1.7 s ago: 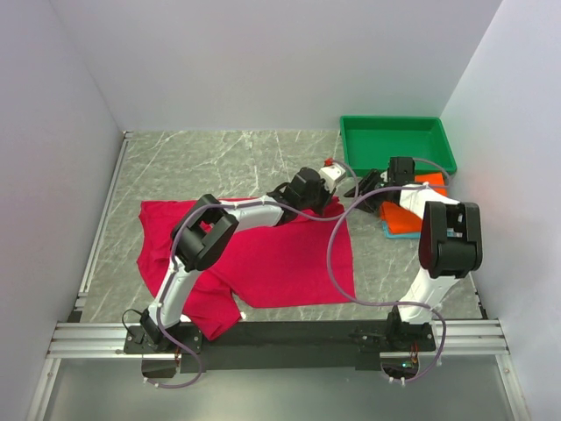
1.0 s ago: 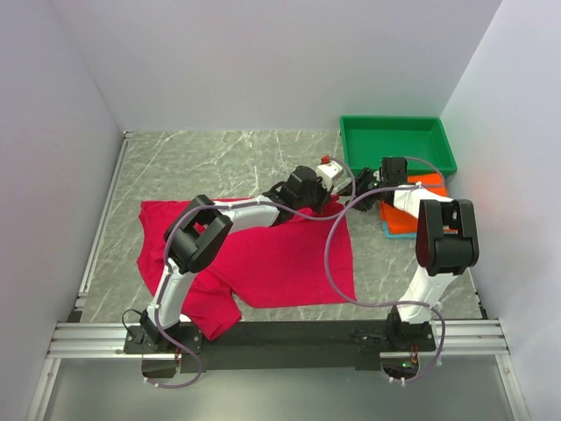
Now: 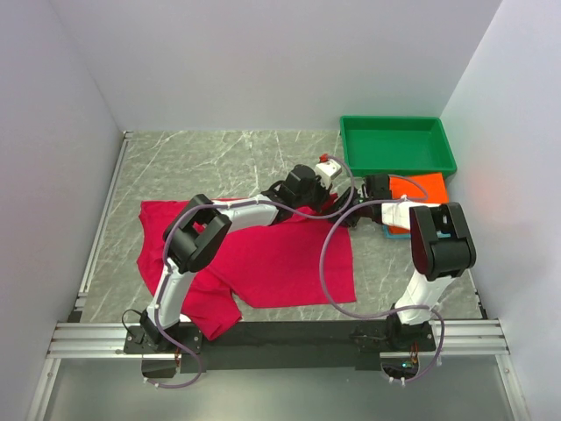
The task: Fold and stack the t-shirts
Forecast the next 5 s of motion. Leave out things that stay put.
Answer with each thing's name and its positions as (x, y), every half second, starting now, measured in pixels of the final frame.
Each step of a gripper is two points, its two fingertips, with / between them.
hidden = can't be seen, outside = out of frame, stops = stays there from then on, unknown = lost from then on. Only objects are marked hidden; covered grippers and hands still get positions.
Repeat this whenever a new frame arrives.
robot's left gripper: (330, 196)/(330, 196) (331, 193)/(331, 193) (331, 193)/(331, 193) (331, 196)/(331, 196) (332, 199)/(332, 199) (335, 206)/(335, 206) (342, 212)/(342, 213) (312, 201)/(328, 208) (188, 193)/(204, 184) (161, 212)/(174, 200) (140, 211)/(158, 193)
robot's right gripper: (323, 213)/(328, 219) (323, 215)/(323, 216) (326, 207)/(327, 207) (330, 200)/(331, 200) (334, 192)/(338, 199) (341, 193)/(346, 198) (358, 189)/(365, 197) (358, 186)/(366, 193) (332, 201)/(341, 207) (335, 203)/(344, 208) (337, 190)/(347, 195)

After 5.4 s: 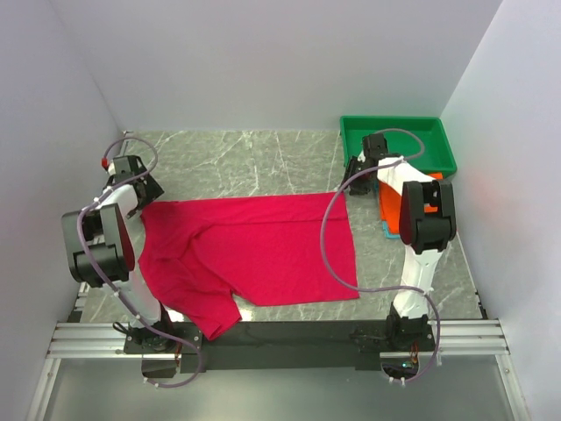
red t-shirt: (248, 254) (248, 254) (248, 254) (248, 250) (248, 240) (248, 228) stops
robot's left gripper: (136, 210)/(156, 195) (140, 215)/(156, 203) (142, 212)/(149, 206) (146, 205)/(146, 205) (150, 194)/(151, 193) (144, 194)/(155, 181) (114, 197)/(134, 173) (147, 256)/(164, 236) (177, 232)/(191, 223) (191, 219)/(202, 219) (191, 220)/(198, 220)
robot's right gripper: (339, 189)/(350, 193) (339, 193)/(345, 195) (341, 195)/(341, 195) (345, 188)/(345, 188) (345, 162)/(345, 162) (343, 149)/(349, 151) (348, 153)/(365, 159) (324, 220)/(338, 223) (319, 226)/(332, 228) (321, 236)/(333, 238) (320, 238)/(332, 240)

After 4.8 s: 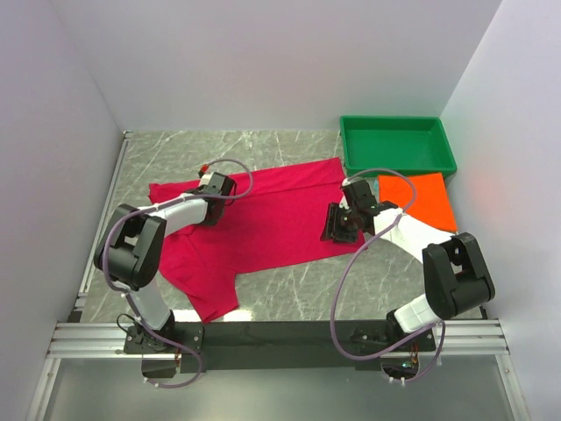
robot's left gripper: (191, 220)/(200, 220) (193, 220)/(193, 220) (188, 198)/(190, 198) (170, 189)/(177, 188) (176, 211)/(197, 194) (184, 223)/(200, 206) (181, 211)/(196, 195) (184, 202)/(199, 187) (189, 202)/(197, 194) (197, 203)/(204, 195) (200, 212)/(211, 199)

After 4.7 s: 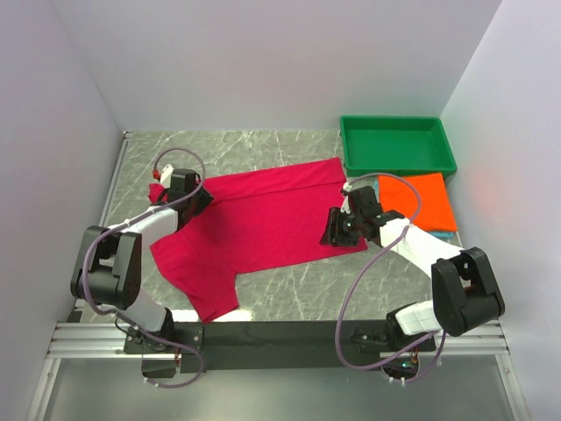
robot's left gripper: (205, 203)/(211, 195) (190, 221)/(201, 204) (190, 216)/(198, 203) (194, 205)/(196, 202) (194, 211)/(194, 211) (200, 227)/(202, 223) (168, 228)/(181, 206) (152, 222)/(170, 202) (161, 217)/(174, 204) (163, 215)/(176, 204) (171, 214)/(173, 212)

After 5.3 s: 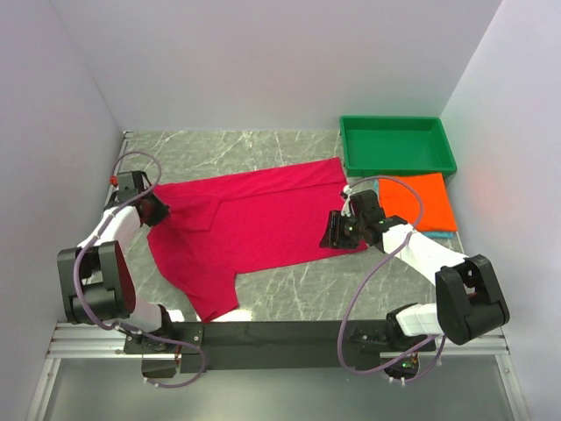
robot's left gripper: (167, 215)/(169, 213) (157, 235)/(174, 217) (155, 228)/(166, 215) (158, 227)/(165, 219) (160, 226)/(164, 221) (163, 227)/(163, 227) (161, 230)/(167, 221) (162, 228)/(166, 217) (162, 228)/(166, 217) (163, 230)/(165, 222) (161, 223)/(161, 222)

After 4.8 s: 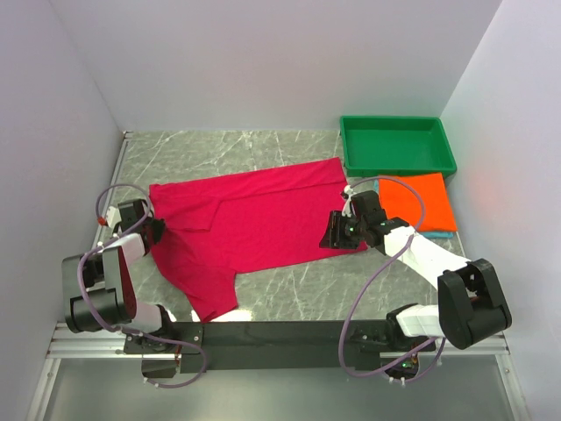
red t-shirt: (248, 228) (248, 228) (248, 228) (248, 228) (248, 228) (247, 226) (246, 219) (244, 212) stops
robot's left gripper: (163, 226)/(163, 225) (159, 222)/(160, 221) (164, 230)/(164, 229) (168, 234)/(169, 232) (151, 212)/(161, 195) (180, 196)/(193, 187) (185, 184)/(199, 175) (172, 185)/(193, 169) (155, 254)/(171, 232) (157, 258)/(168, 241) (156, 253)/(163, 245)
robot's right gripper: (319, 245)/(330, 246) (319, 245)/(330, 246) (319, 245)/(330, 246) (320, 244)/(331, 245) (323, 239)/(334, 240) (321, 238)/(333, 239) (318, 235)/(329, 235) (315, 219)/(328, 220) (346, 230)/(359, 236) (347, 235)/(357, 241) (347, 236)/(355, 241)

